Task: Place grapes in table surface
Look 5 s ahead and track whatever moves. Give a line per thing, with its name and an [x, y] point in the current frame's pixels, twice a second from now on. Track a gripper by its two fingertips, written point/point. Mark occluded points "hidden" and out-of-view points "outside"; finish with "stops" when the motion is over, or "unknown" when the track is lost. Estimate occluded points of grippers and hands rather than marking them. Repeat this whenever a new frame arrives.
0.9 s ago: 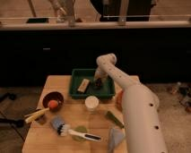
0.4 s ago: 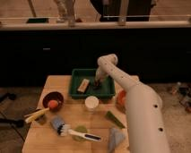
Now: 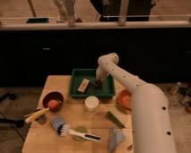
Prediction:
dark purple grape bunch: [98, 84] [98, 79] [102, 74] [108, 73] [114, 73] [120, 73] [122, 75] [124, 76] [125, 77] [127, 79] [127, 79]
robot's right gripper: [99, 81]/[98, 81] [99, 75]/[98, 75] [103, 71]/[102, 70] [111, 68]/[110, 67] [118, 67]/[117, 67] [122, 69]/[121, 69] [124, 71]/[123, 71] [127, 72]/[126, 72] [128, 73]/[127, 73] [129, 75]/[128, 75] [130, 76]/[128, 75]

